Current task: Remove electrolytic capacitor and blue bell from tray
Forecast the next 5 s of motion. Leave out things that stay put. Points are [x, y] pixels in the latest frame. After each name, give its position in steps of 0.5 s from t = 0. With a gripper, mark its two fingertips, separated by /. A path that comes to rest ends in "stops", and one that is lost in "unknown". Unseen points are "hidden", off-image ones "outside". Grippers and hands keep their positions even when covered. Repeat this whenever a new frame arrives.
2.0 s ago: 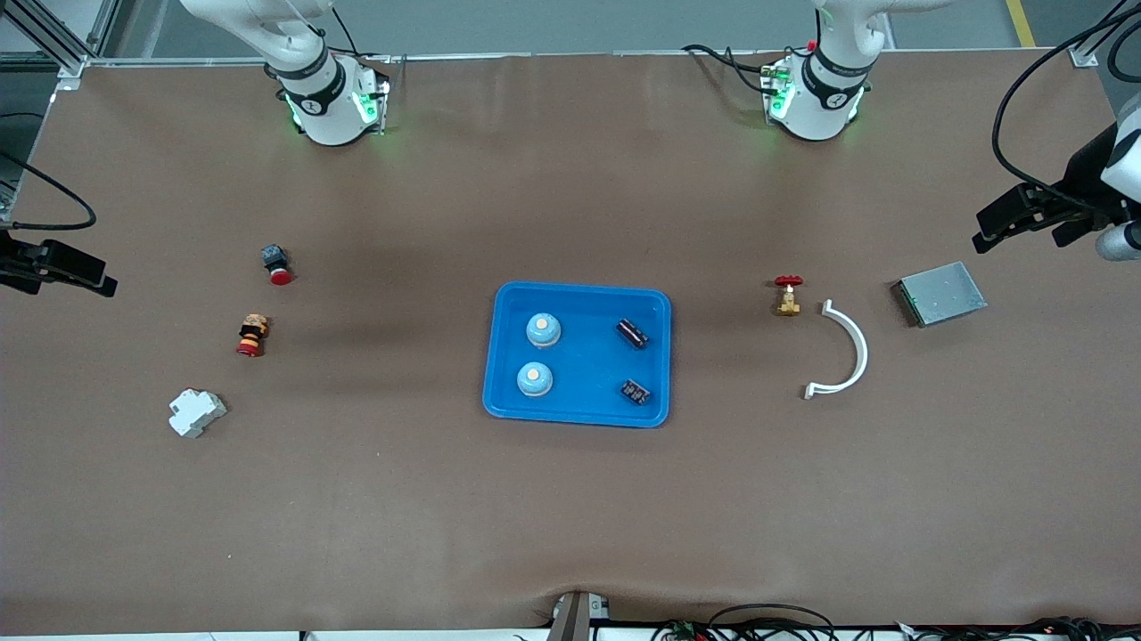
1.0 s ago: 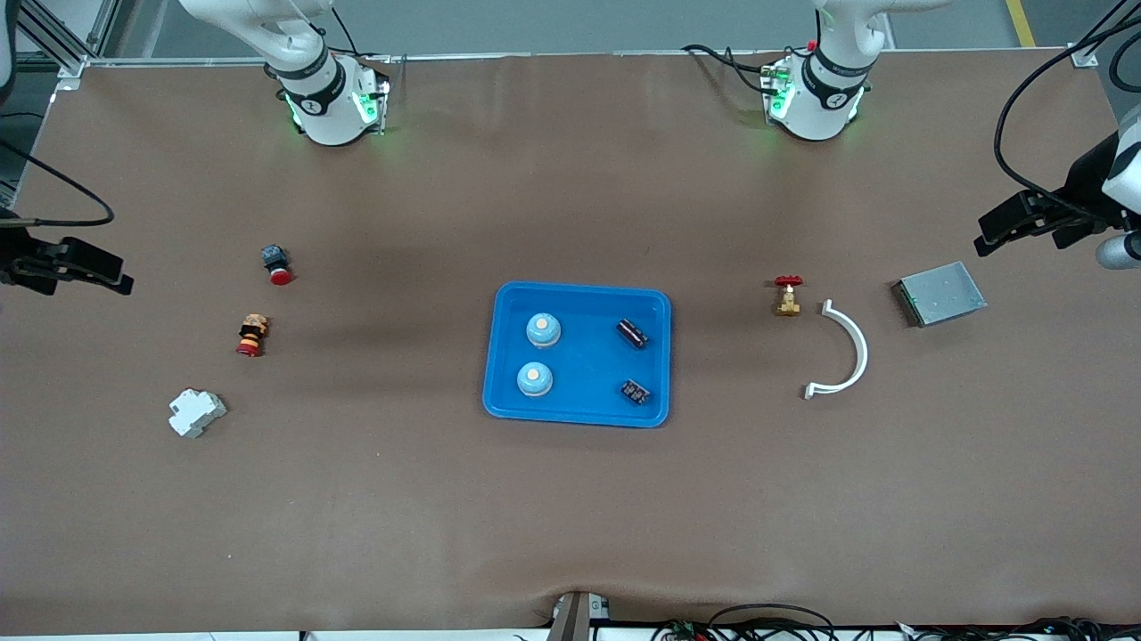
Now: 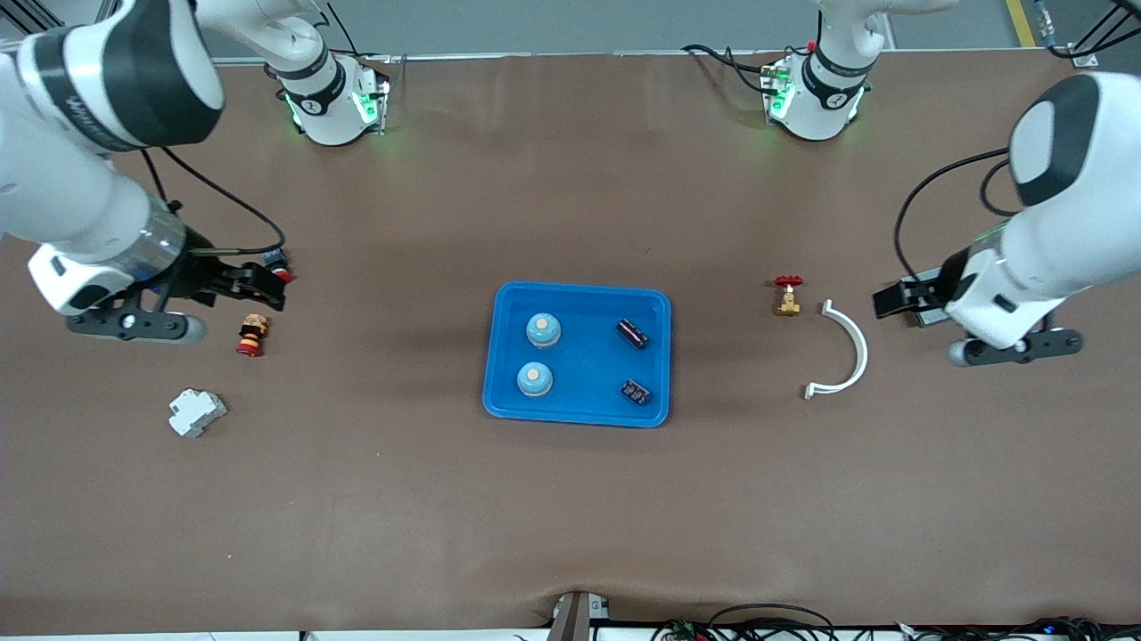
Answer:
robot's left gripper: [883, 312]/[945, 304] [816, 332]/[872, 308] [742, 374]/[781, 334] [682, 385]/[713, 342] [651, 395]/[679, 354] [644, 410]/[669, 369] [633, 416]/[656, 375] [626, 416]/[648, 376] stops
robot's right gripper: [214, 300]/[278, 304] [311, 309]/[371, 317] [386, 339]/[441, 349] [432, 354]/[483, 367] [473, 367]/[521, 382] [496, 371]/[542, 386] [509, 375]/[554, 390] [515, 372]/[559, 386] [517, 373]/[556, 385] [528, 368]/[558, 378] [520, 365]/[554, 375]

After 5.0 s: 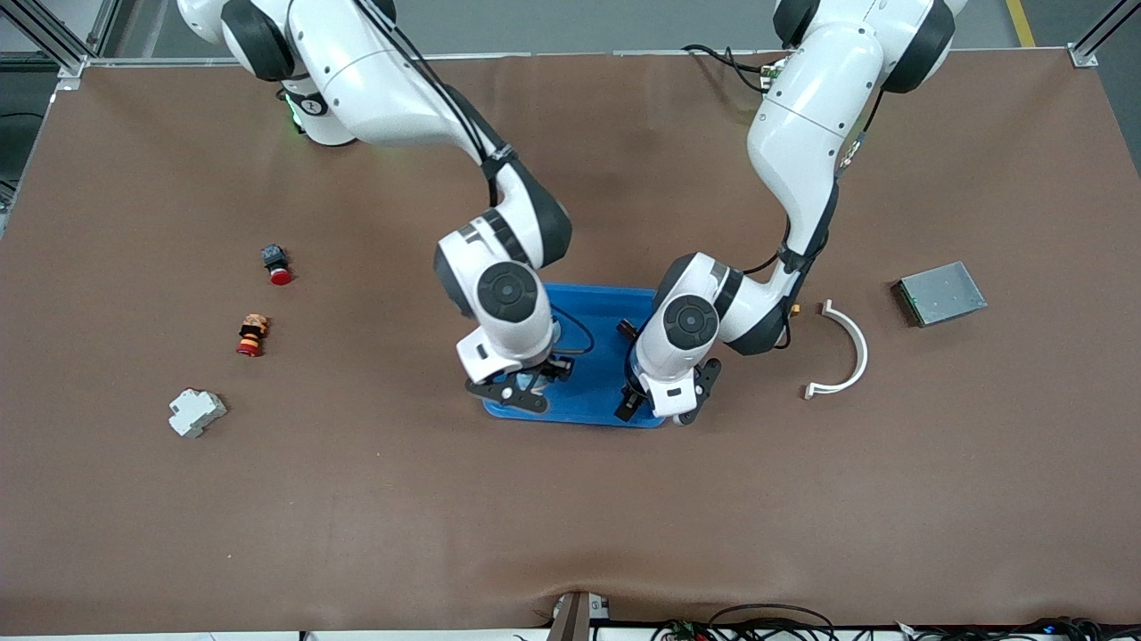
blue bell: [531, 379] [461, 390] [404, 375] [381, 364] [371, 356] [371, 356] [372, 352] [375, 348] [376, 347] [376, 347] hidden
short black capacitor: [635, 392] [635, 392] [635, 394] [657, 395] [715, 386] [795, 369] [853, 360] [848, 364] [829, 362] [822, 356] [816, 351]
robot's left gripper: [624, 409]/[646, 370] [628, 403]/[641, 381] [630, 403]/[638, 389] [644, 405]/[653, 390] [706, 385]/[720, 372] [799, 368]/[816, 359] [851, 361]/[869, 356] [850, 371]/[868, 368] [832, 366]/[849, 363] [823, 357]/[840, 354] [817, 350]/[834, 347]
robot's right gripper: [516, 368]/[549, 377] [441, 384]/[476, 389] [386, 371]/[422, 373] [356, 361]/[390, 360] [353, 353]/[386, 352] [354, 351]/[386, 350] [354, 350]/[386, 349] [361, 346]/[392, 346] [361, 347]/[392, 346] [354, 351]/[399, 351] [412, 339]/[459, 345]

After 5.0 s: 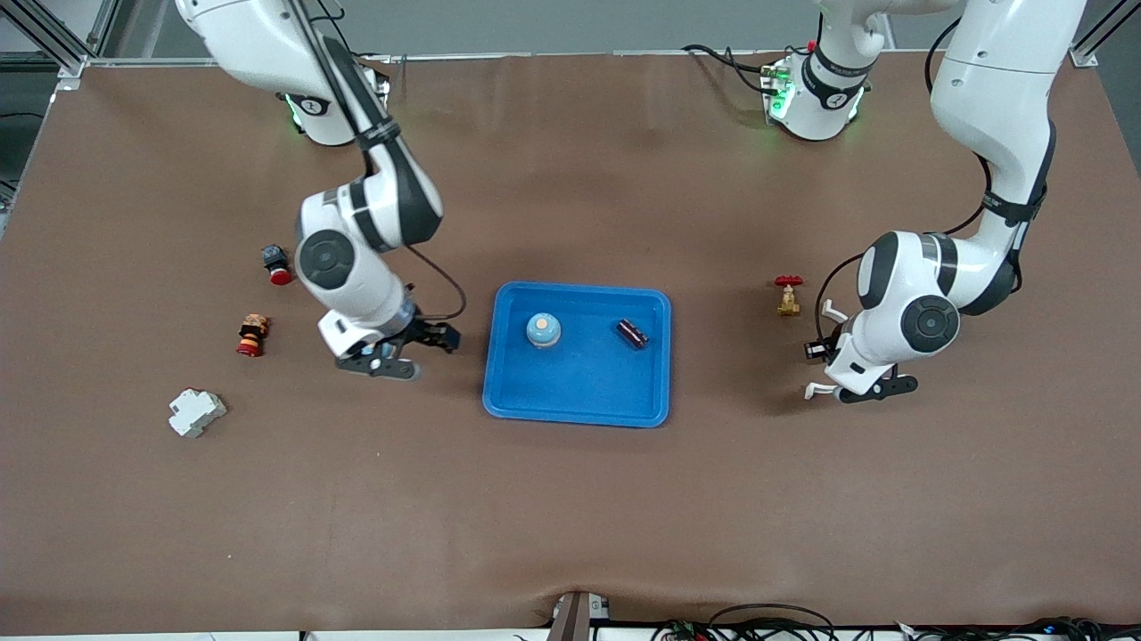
blue bell: [544, 329] [544, 329] [544, 329] [544, 329] [542, 331] [528, 340] [515, 349] [459, 373] [389, 402] [378, 410] [372, 416]
robot's left gripper: [818, 351]/[834, 347] [814, 351]/[830, 348] [805, 356]/[840, 349] [808, 354]/[857, 344] [804, 358]/[855, 343] [756, 358]/[801, 329] [696, 367]/[726, 324] [648, 376]/[667, 330] [620, 367]/[640, 325] stops
robot's right gripper: [405, 341]/[452, 347] [477, 321]/[522, 331] [510, 319]/[553, 332] [519, 319]/[561, 332] [527, 318]/[567, 331] [535, 326]/[564, 335] [510, 337]/[541, 347] [432, 364]/[466, 370] [374, 393]/[408, 395] [363, 404]/[397, 405] [358, 412]/[391, 412]

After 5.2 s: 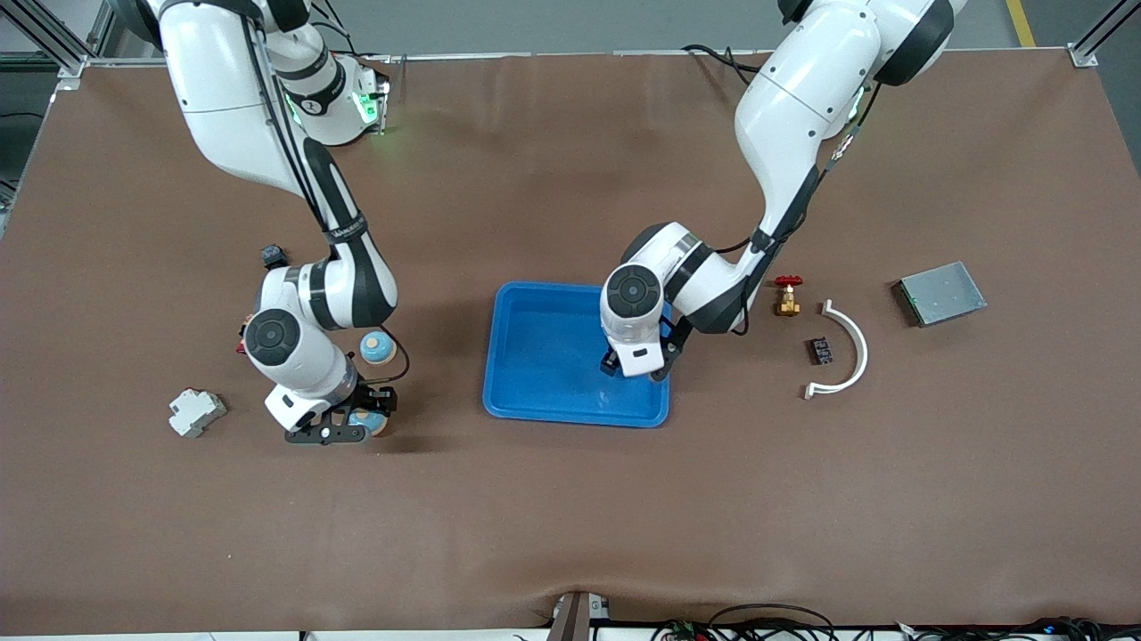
long dark cylindrical capacitor: hidden hidden hidden hidden [744, 377] [867, 381] [905, 383] [905, 384] [899, 383] stops
robot's left gripper: [615, 362]/[637, 323] [621, 352]/[629, 338] [622, 356]/[630, 342] [645, 370]/[656, 356] [741, 384]/[757, 371] [864, 384]/[883, 376] [912, 382]/[933, 378] [894, 389]/[914, 387] [898, 386]/[917, 384] [890, 382]/[909, 380] [885, 381]/[903, 379]
robot's right gripper: [353, 413]/[386, 412] [350, 413]/[381, 411] [348, 414]/[380, 412] [344, 414]/[376, 413] [337, 411]/[381, 409] [339, 409]/[384, 407] [287, 400]/[339, 398] [209, 398]/[267, 398] [159, 364]/[221, 365] [132, 348]/[196, 350] [115, 316]/[179, 319]

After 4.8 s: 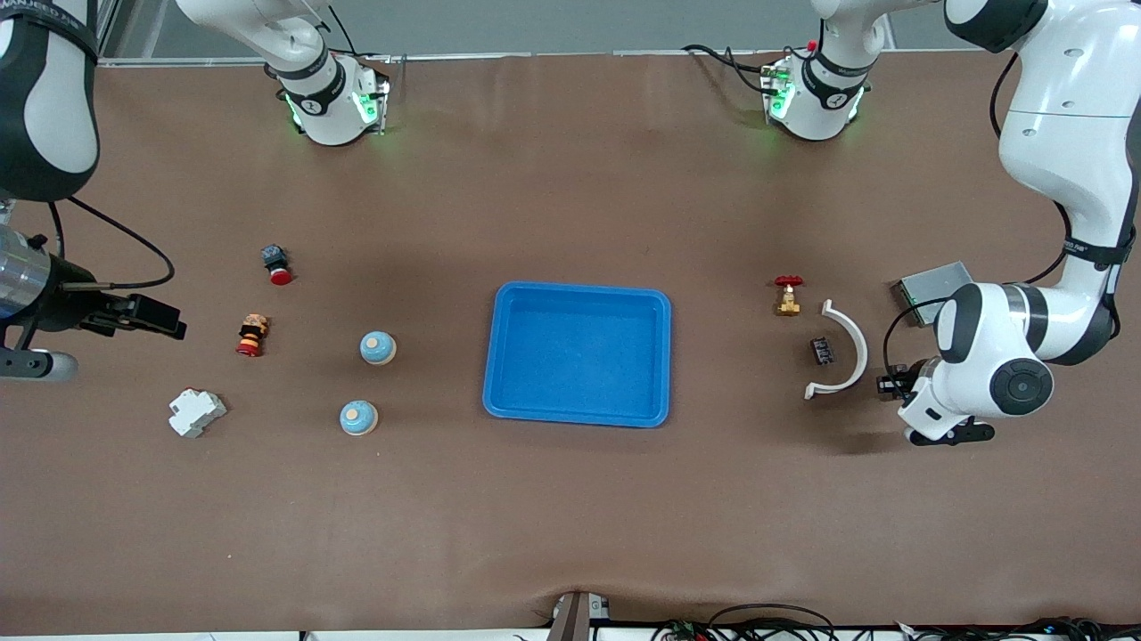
robot's left gripper: [888, 381]/[907, 379] [882, 382]/[905, 379] [879, 392]/[927, 386] [922, 375]/[974, 371] [979, 336]/[1036, 332] [1032, 273]/[1097, 265] [1060, 263]/[1130, 255] [1042, 269]/[1114, 265] [999, 271]/[1075, 271] [993, 264]/[1064, 259] [963, 245]/[1035, 243]
robot's right gripper: [117, 329]/[182, 332] [91, 302]/[155, 303] [87, 302]/[153, 302] [93, 302]/[161, 299] [93, 302]/[160, 299] [98, 302]/[165, 299] [96, 302]/[163, 299] [96, 302]/[164, 299] [75, 289]/[144, 288] [78, 281]/[146, 279] [78, 272]/[146, 271]

